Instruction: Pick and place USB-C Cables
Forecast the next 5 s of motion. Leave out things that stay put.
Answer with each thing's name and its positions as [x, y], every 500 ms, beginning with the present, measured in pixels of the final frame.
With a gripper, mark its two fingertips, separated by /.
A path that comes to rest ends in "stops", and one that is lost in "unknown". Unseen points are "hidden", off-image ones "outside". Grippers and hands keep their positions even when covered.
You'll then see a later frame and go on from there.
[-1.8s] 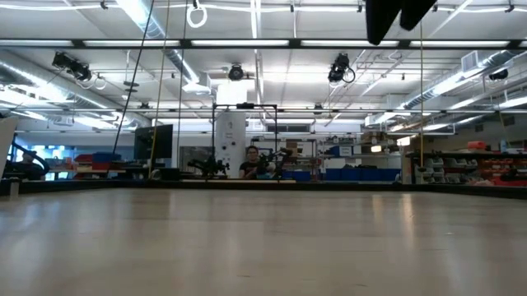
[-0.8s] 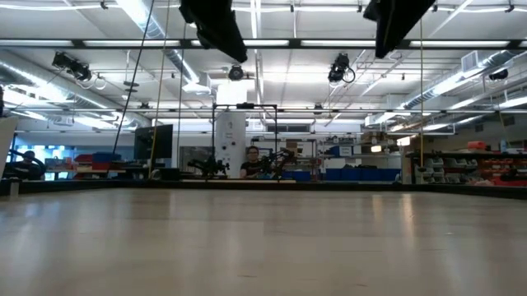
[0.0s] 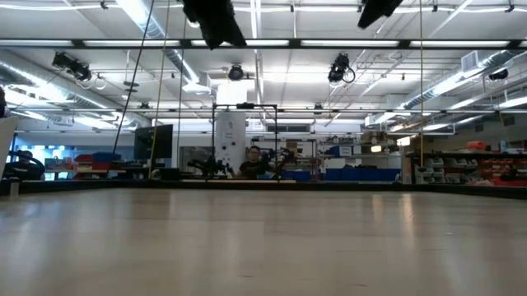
robot's left gripper: [242, 45]/[242, 45] [247, 21]/[246, 21] [244, 17]/[244, 17] [238, 20]/[238, 20] [197, 24]/[197, 23] [179, 45]/[179, 45] [179, 53]/[179, 53] [174, 57]/[174, 56] [157, 66]/[157, 65] stops
robot's right gripper: [360, 31]/[360, 31] [367, 8]/[366, 9] outside [354, 13]/[354, 13] [373, 13]/[373, 14] [382, 35]/[382, 36] [383, 49]/[382, 49] [383, 60]/[383, 61] [383, 63]/[383, 64] [390, 62]/[390, 63] [392, 64]/[391, 64]

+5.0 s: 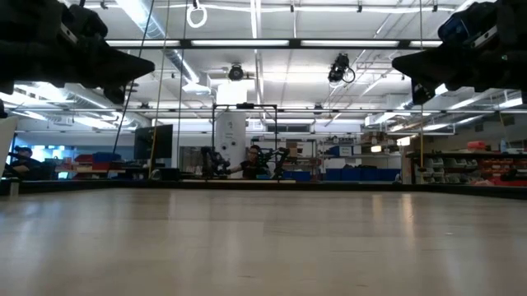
robot's left gripper: [153, 66]/[153, 65] [153, 95]/[153, 94] [154, 91]/[153, 90] [146, 80]/[146, 80] [140, 78]/[140, 77] [140, 78]/[139, 77] [141, 74]/[140, 73] [141, 70]/[141, 70] [141, 72]/[140, 70] [142, 67]/[141, 65] [136, 11]/[131, 5]
robot's right gripper: [392, 64]/[391, 64] [389, 72]/[389, 72] [388, 70]/[388, 71] [402, 67]/[401, 67] [410, 65]/[409, 66] [410, 64]/[409, 65] [410, 64]/[409, 65] [410, 64]/[410, 64] [409, 63]/[408, 63] [409, 53]/[408, 55] [389, 20]/[386, 25]

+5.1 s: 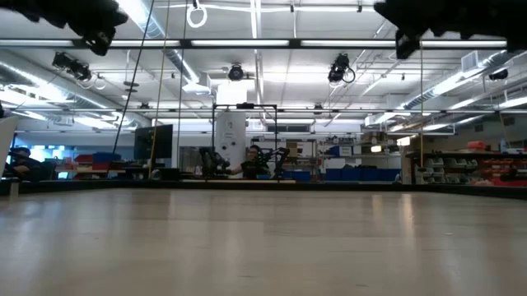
white plastic bin with handles: [5, 146] [5, 146] [5, 146] [41, 147] [85, 148] [130, 150] [196, 153] [254, 160] [261, 167] stops
robot's left gripper: [129, 17]/[121, 7] [9, 82]/outside outside outside [24, 159]/[22, 159] [164, 142]/[164, 142] [231, 139]/[230, 139] [285, 133]/[282, 135] [251, 109]/[243, 112] [178, 85]/[171, 82] [180, 41]/[172, 33]
robot's right gripper: [381, 4]/[376, 12] outside outside/[364, 6] outside/[364, 6] outside/[364, 4] outside/[354, 6] outside/[352, 17] [415, 55]/[394, 66] [402, 86]/[378, 84] [373, 125]/[349, 119] [360, 164]/[336, 158]

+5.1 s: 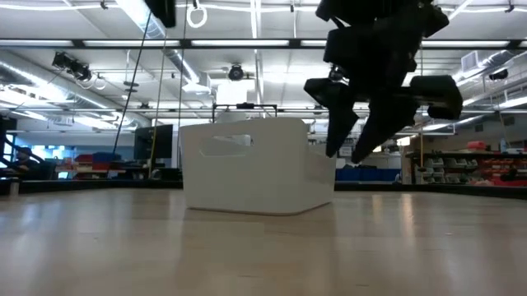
white plastic bin with handles: [258, 167] [261, 167] [275, 168] [291, 171] [302, 169] [300, 165] [293, 169] [286, 173] stops
robot's left gripper: [172, 30]/[163, 22] outside outside outside outside outside outside outside outside outside [258, 26]/[258, 24]
robot's right gripper: [355, 165]/[331, 159] [335, 160]/[317, 155] [334, 194]/[319, 188] [331, 181]/[330, 181] [314, 165]/[314, 165] [313, 169]/[313, 169] [306, 181]/[306, 181] [301, 182]/[301, 182] [301, 183]/[300, 184] [311, 102]/[306, 111] [404, 40]/[393, 52]

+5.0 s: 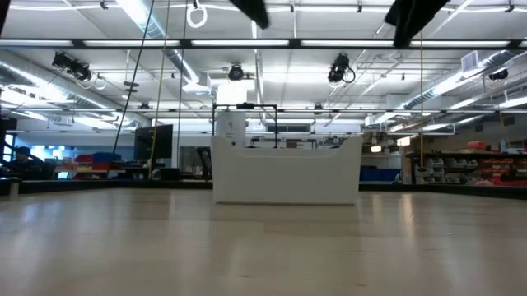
robot's left gripper: [258, 26]/[258, 24] [323, 33]/[324, 33] [251, 25]/[251, 25] [178, 41]/[178, 40] [153, 49]/[153, 49] [135, 49]/[134, 49] [116, 43]/[116, 43] [117, 47]/[117, 46] [128, 52]/[128, 52] stops
robot's right gripper: [404, 40]/[393, 52] [421, 41]/[421, 42] [401, 51]/[401, 51] [412, 36]/[412, 36] [427, 36]/[427, 36] [428, 40]/[428, 40] [430, 39]/[430, 39] [426, 48]/[426, 48] stops

